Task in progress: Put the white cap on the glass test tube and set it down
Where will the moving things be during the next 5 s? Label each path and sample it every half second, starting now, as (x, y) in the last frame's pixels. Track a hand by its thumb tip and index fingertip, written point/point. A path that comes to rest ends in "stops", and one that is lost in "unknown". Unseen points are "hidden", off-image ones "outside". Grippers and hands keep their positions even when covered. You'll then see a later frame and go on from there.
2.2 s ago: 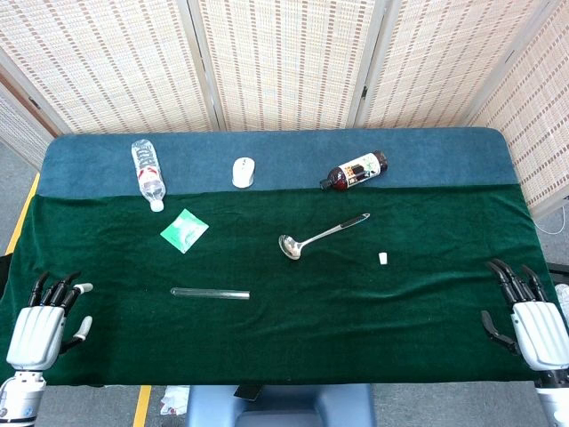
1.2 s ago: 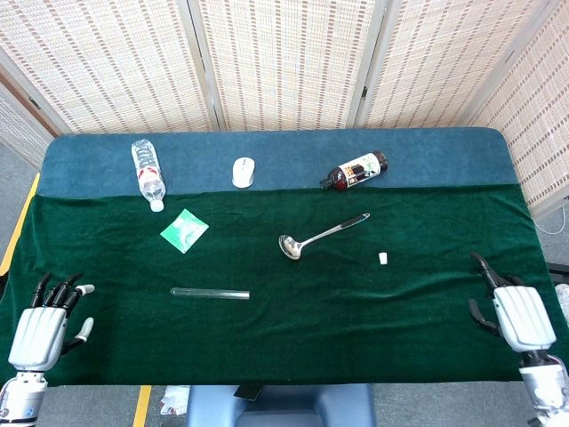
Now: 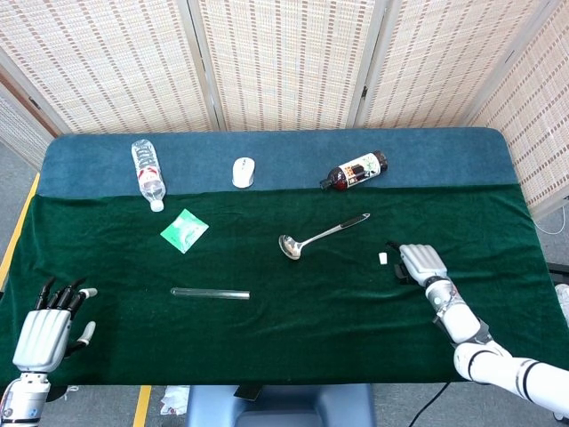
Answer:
white cap: (383, 258) (383, 260) (385, 266) (386, 267) (386, 267) (386, 267) (386, 267) (386, 267) (386, 267) (387, 265) (407, 262)
left hand: (92, 323)/(95, 291) (93, 324)/(96, 292) (94, 325)/(98, 293) (95, 325)/(99, 293) (96, 324)/(100, 292) (97, 325)/(101, 293) (97, 325)/(101, 292) (96, 324)/(100, 292) (97, 320)/(102, 291) (108, 308)/(116, 284) (172, 310)/(182, 283)
right hand: (397, 265)/(388, 244) (394, 271)/(383, 252) (397, 278)/(387, 258) (401, 280)/(393, 254) (401, 277)/(395, 250) (389, 271)/(386, 253) (388, 271)/(386, 256) (388, 271)/(385, 259) (388, 272)/(385, 260) (389, 270)/(387, 258) (410, 269)/(408, 255)

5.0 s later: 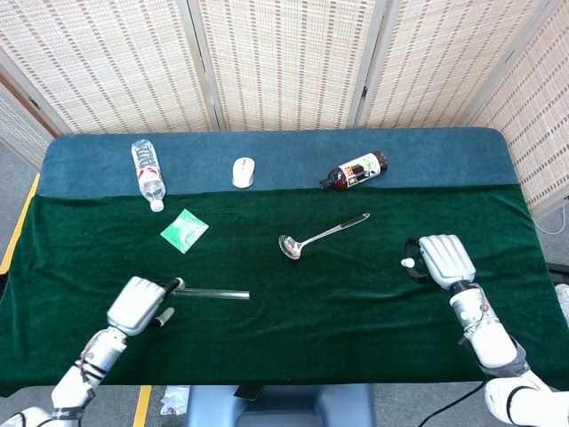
white cap: (407, 262) (417, 264) (419, 265) (417, 266) (419, 266) (400, 267) (351, 279) (314, 290) (305, 292) (302, 294) (299, 294)
glass test tube: (210, 294) (210, 294) (210, 294) (209, 292) (209, 291) (223, 290) (241, 293) (255, 296) stops
left hand: (172, 310)/(182, 283) (210, 305)/(220, 284) (214, 300)/(222, 281) (205, 298)/(211, 283) (204, 297)/(210, 282) (219, 296)/(222, 282) (239, 299)/(242, 285) (254, 303)/(258, 288) (258, 305)/(262, 290) stops
right hand: (410, 269)/(408, 255) (419, 270)/(418, 257) (421, 271)/(420, 258) (419, 271)/(418, 259) (421, 272)/(420, 259) (403, 273)/(401, 260) (356, 286)/(352, 271) (319, 297)/(314, 282) (310, 299)/(306, 284) (306, 300)/(302, 285) (304, 300)/(299, 285)

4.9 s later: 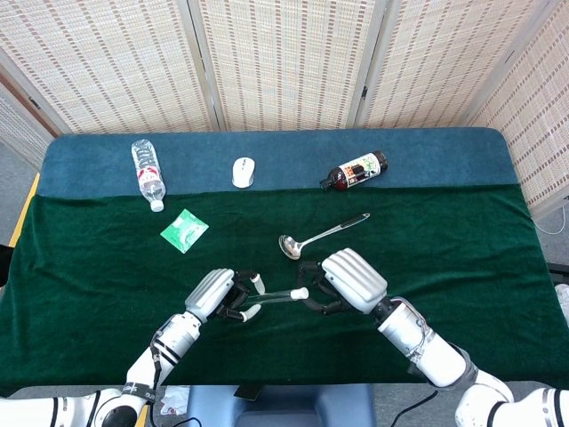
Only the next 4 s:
white cap: (300, 294) (296, 294) (292, 293) (287, 291) (287, 288) (265, 290) (261, 295) (257, 314) (257, 314)
glass test tube: (258, 299) (256, 299) (252, 299) (247, 298) (245, 294) (226, 287) (224, 291) (229, 290) (229, 290)
left hand: (259, 306)/(262, 291) (259, 306)/(262, 291) (257, 305)/(260, 291) (256, 303)/(258, 290) (250, 300)/(252, 286) (226, 293)/(228, 280) (224, 296)/(228, 284) (200, 291)/(211, 262) (121, 275)/(124, 240)
right hand: (304, 300)/(300, 285) (302, 300)/(296, 285) (296, 299)/(291, 283) (293, 297)/(287, 281) (293, 289)/(276, 247) (345, 264)/(331, 221) (382, 259)/(370, 217) (410, 260)/(401, 219) (465, 272)/(462, 230)

